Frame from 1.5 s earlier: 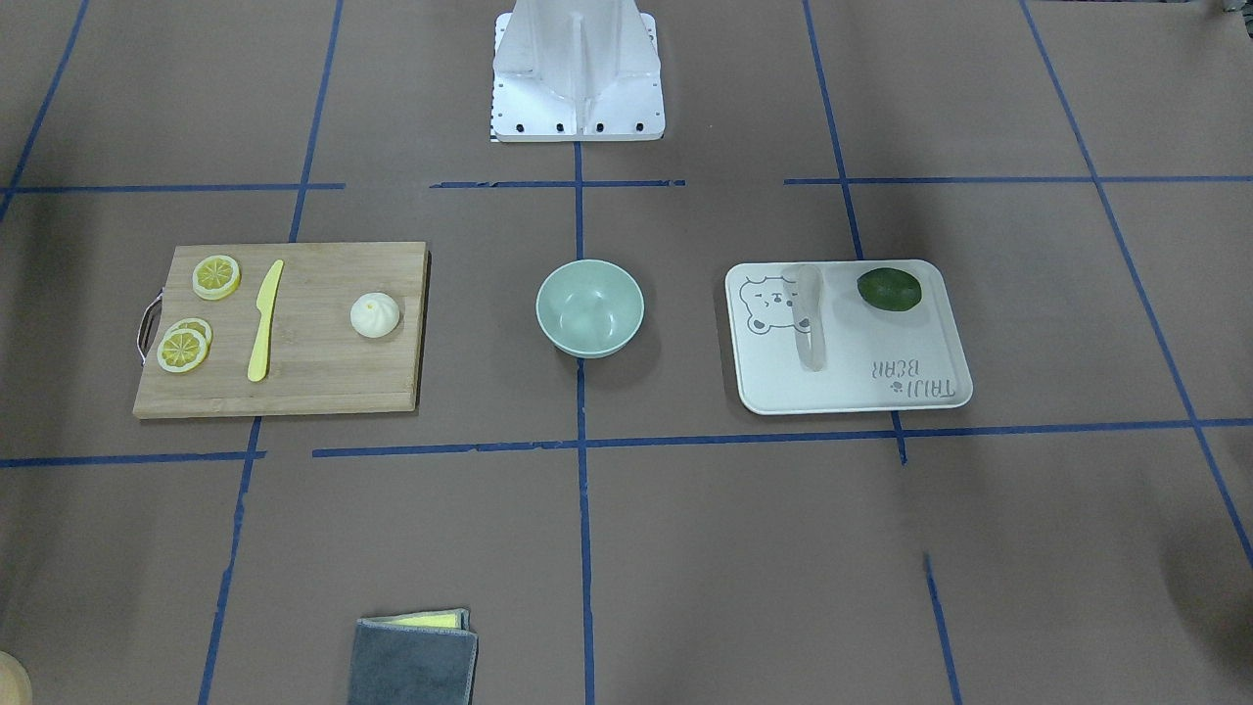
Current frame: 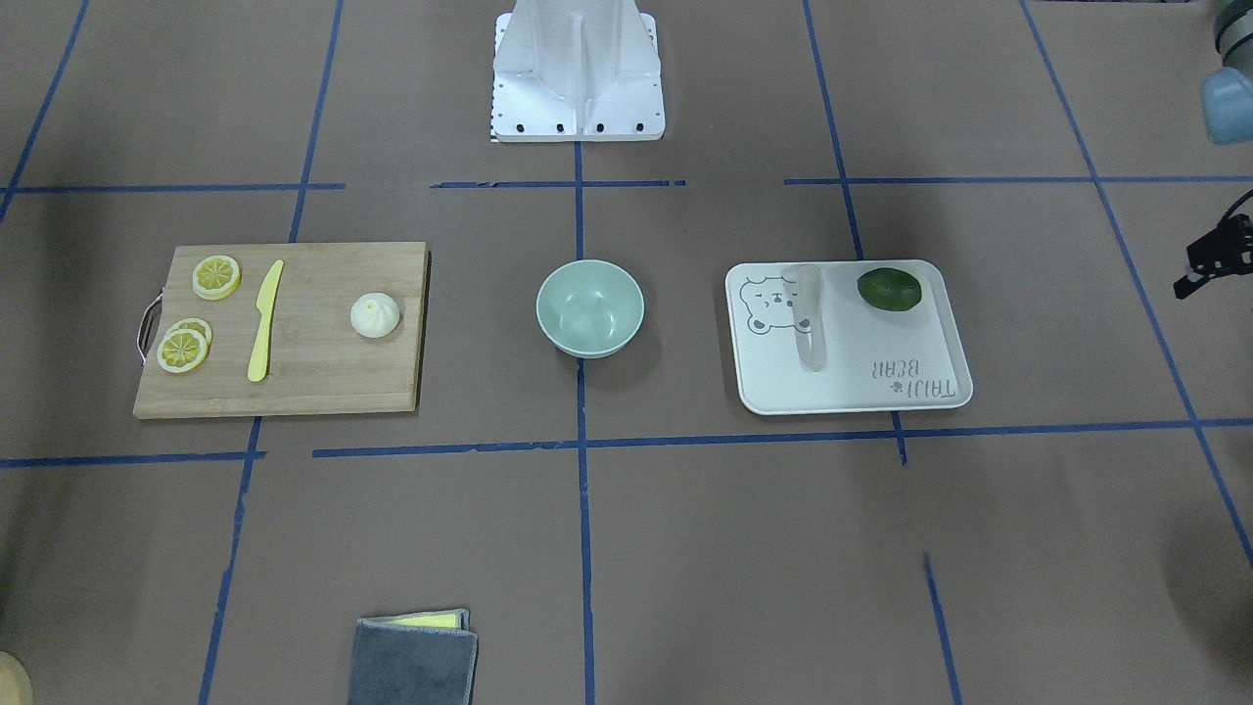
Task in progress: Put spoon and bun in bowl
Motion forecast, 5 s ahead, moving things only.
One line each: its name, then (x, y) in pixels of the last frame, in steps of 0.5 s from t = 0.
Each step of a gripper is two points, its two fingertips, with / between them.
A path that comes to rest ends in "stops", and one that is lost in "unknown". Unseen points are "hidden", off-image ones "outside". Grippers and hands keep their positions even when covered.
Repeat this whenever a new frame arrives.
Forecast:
white spoon: (807, 317) (807, 317) (807, 317) (807, 317) (807, 317) (796, 320) (776, 325) (743, 329) (679, 331) (615, 333) (599, 333)
robot's left gripper: (1249, 322)/(1175, 299) (1070, 318)/(1007, 302) (939, 327)/(876, 320) (884, 343)/(820, 336) (848, 335)/(790, 327) (832, 335)/(797, 330) (806, 335)/(795, 333) (735, 332)/(723, 330) (653, 333)/(640, 330) (611, 329)/(598, 327) (602, 335)/(587, 332)
robot's right gripper: outside outside (31, 263)/outside (63, 267)/outside (73, 266)/outside (77, 266)/outside (77, 266)/outside (113, 266)/(33, 288) (204, 267)/(130, 284) (313, 262)/(246, 274) (383, 261)/(316, 272)

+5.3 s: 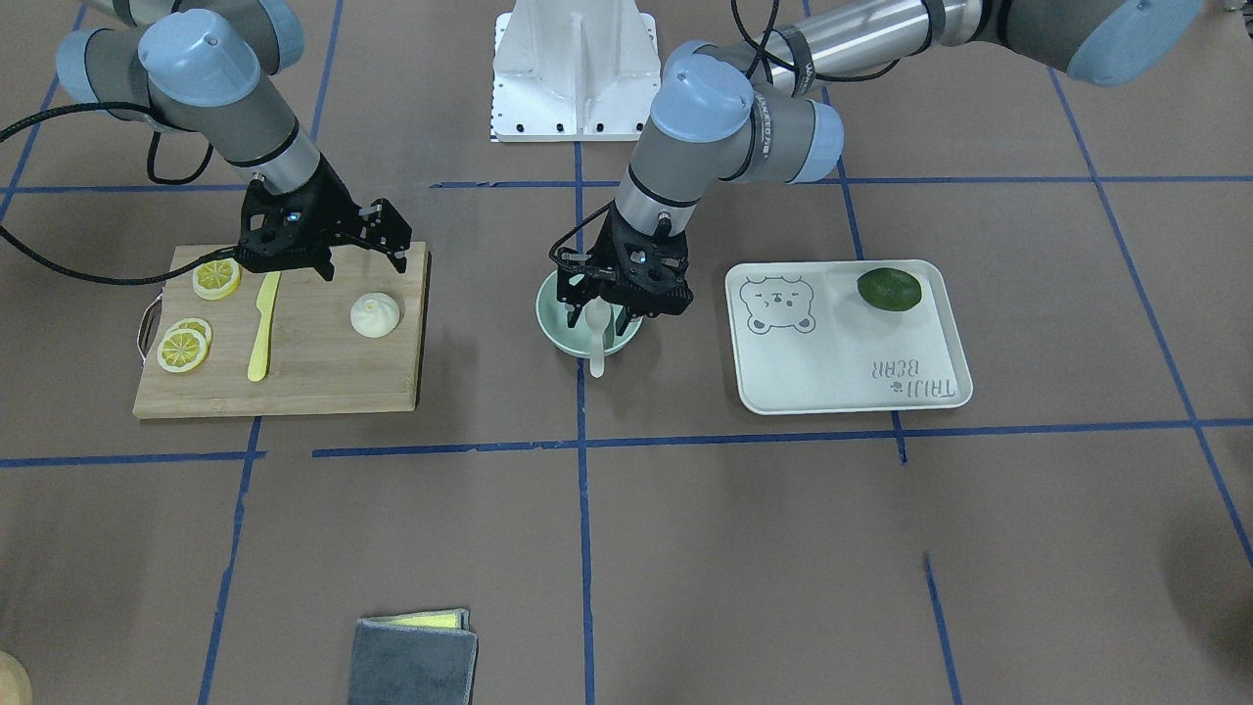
white round bun: (374, 313) (374, 313) (374, 313) (374, 313) (377, 313) (419, 305) (498, 291) (560, 288) (577, 309) stops
robot's left gripper: (615, 335)/(572, 326) (651, 319)/(594, 305) (671, 316)/(614, 302) (684, 318)/(627, 306) (697, 314)/(641, 301) (717, 315)/(660, 302) (798, 315)/(739, 300) (811, 314)/(753, 298) (814, 316)/(754, 301) (849, 325)/(789, 310) (1000, 347)/(930, 330)
robot's right gripper: (399, 272)/(332, 279) (396, 295)/(331, 297) (395, 304)/(334, 305) (397, 306)/(339, 307) (379, 309)/(365, 309) (401, 297)/(394, 297) (494, 269)/(489, 269) (565, 278)/(560, 278) (581, 288)/(568, 290) (556, 287)/(493, 295) (330, 329)/(253, 341)

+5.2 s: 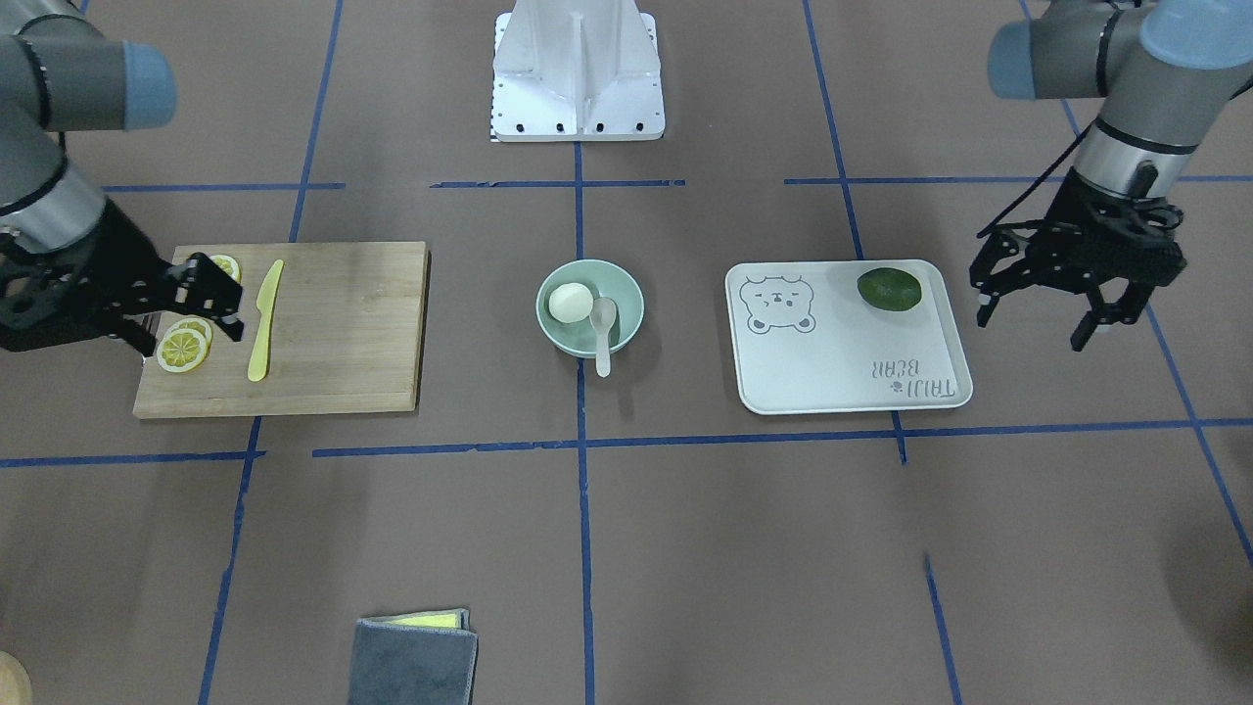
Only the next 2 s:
robot's left gripper: (1070, 352)/(984, 329) outside/(1174, 324) outside outside/(1244, 246) outside/(1247, 249)
robot's right gripper: (238, 336)/(157, 350) (0, 318)/outside outside outside outside

